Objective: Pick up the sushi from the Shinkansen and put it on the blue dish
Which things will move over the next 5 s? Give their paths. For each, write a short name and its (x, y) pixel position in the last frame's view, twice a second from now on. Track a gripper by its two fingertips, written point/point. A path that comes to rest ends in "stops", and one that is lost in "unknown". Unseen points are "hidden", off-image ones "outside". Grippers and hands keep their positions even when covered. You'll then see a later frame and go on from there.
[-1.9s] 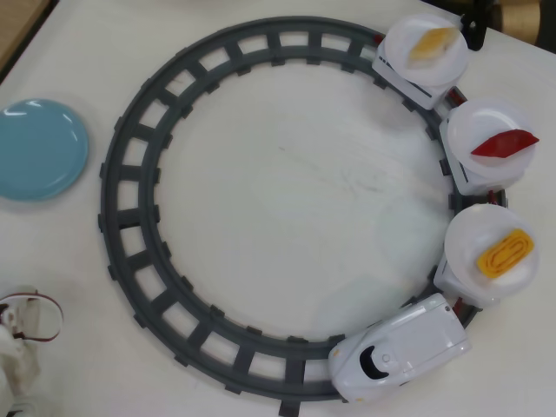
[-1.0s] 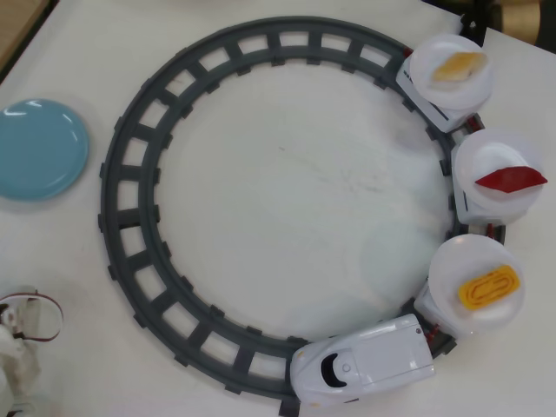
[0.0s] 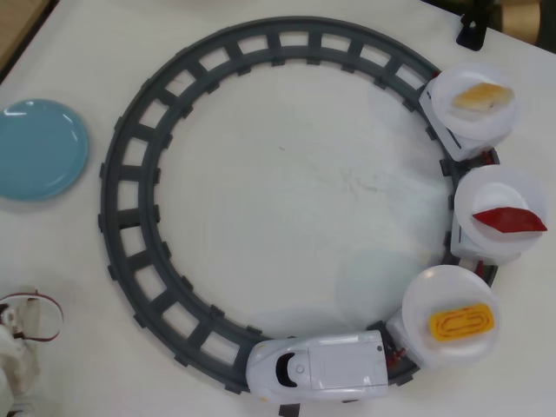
yellow egg sushi: (461, 322) (444, 337) (425, 350) (403, 360) (381, 368) (357, 373) (334, 377) (308, 377) (284, 374) (260, 371) (237, 366)
red tuna sushi: (509, 221) (505, 241) (498, 261) (489, 281) (478, 299) (464, 315) (448, 330) (430, 344) (411, 355) (391, 363) (369, 370)
pale yellow and white sushi: (482, 98) (492, 116) (500, 134) (506, 153) (508, 173) (510, 193) (509, 213) (506, 233) (499, 252) (492, 271) (481, 289)
white toy Shinkansen locomotive: (318, 367) (295, 367) (274, 366) (252, 361) (233, 353) (214, 343) (198, 333) (180, 319) (165, 303) (152, 287) (142, 269)
white robot gripper: (33, 300)/(33, 315) (33, 300)/(33, 315) (33, 300)/(33, 315) (26, 301)/(26, 318) (4, 287)/(3, 308) (55, 247)/(48, 279) (103, 246)/(86, 288) (151, 275)/(124, 319) (184, 296)/(153, 340) (217, 312)/(185, 355) (230, 332)/(202, 368)

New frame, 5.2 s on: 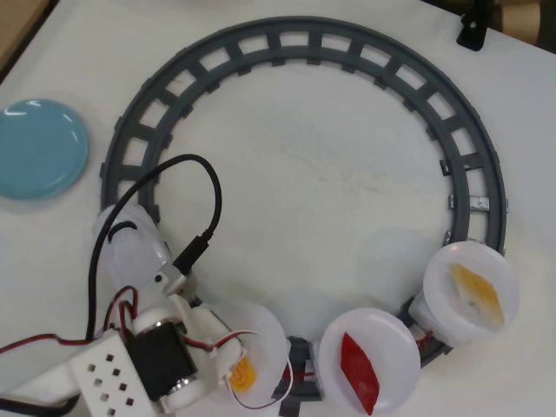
yellow egg sushi: (228, 364) (184, 313) (141, 262) (58, 204) (38, 181) (33, 167) (28, 152) (24, 144) stops
red tuna sushi: (360, 373) (337, 374) (314, 376) (288, 375) (265, 368) (242, 361) (218, 353) (198, 342) (179, 329) (162, 313) (146, 294)
pale yellow and white sushi: (477, 296) (463, 311) (450, 326) (433, 339) (412, 348) (392, 357) (371, 366) (348, 371) (324, 373) (299, 373) (274, 369)
white toy Shinkansen locomotive: (138, 262) (132, 245) (127, 227) (126, 209) (126, 192) (126, 174) (126, 156) (129, 139) (135, 123) (145, 109) (155, 94)
white robot gripper: (233, 341)/(207, 374) (182, 292)/(163, 321) (132, 244)/(120, 269) (50, 190)/(45, 218) (28, 168)/(28, 196) (22, 155)/(25, 181) (16, 142)/(22, 166) (12, 135)/(20, 160) (2, 124)/(7, 174) (2, 124)/(5, 187) (9, 127)/(6, 169)

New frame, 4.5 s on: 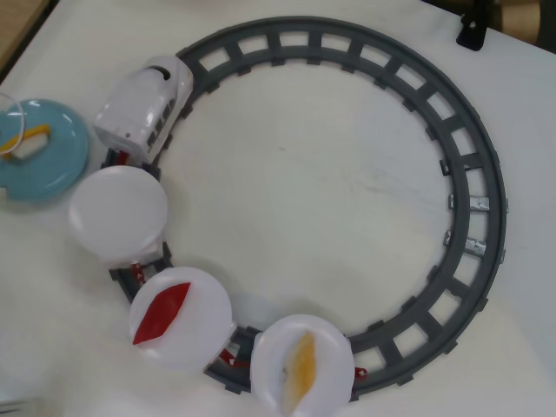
yellow egg sushi: (25, 143) (25, 143) (25, 143) (26, 146) (28, 151) (29, 157) stops
red tuna sushi: (162, 313) (146, 294) (132, 275) (123, 254) (117, 234) (111, 213) (107, 192) (107, 171) (108, 151) (113, 132) (120, 114)
pale yellow and white sushi: (299, 373) (274, 369) (249, 363) (227, 353) (207, 341) (188, 329) (169, 316) (154, 299) (141, 281) (131, 262) (123, 242)
white toy Shinkansen locomotive: (145, 109) (155, 94) (167, 81) (181, 69) (196, 60) (211, 51) (226, 43) (243, 35) (260, 30) (278, 27) (296, 25)
white robot gripper: (2, 124)/(5, 187) (9, 127)/(6, 169) (17, 126)/(9, 157) (27, 122)/(18, 153) (38, 123)/(29, 153) (49, 124)/(39, 152) (45, 122)/(37, 145) (21, 174)/(17, 195) (14, 262)/(11, 281) (19, 297)/(18, 314) (26, 300)/(26, 317)

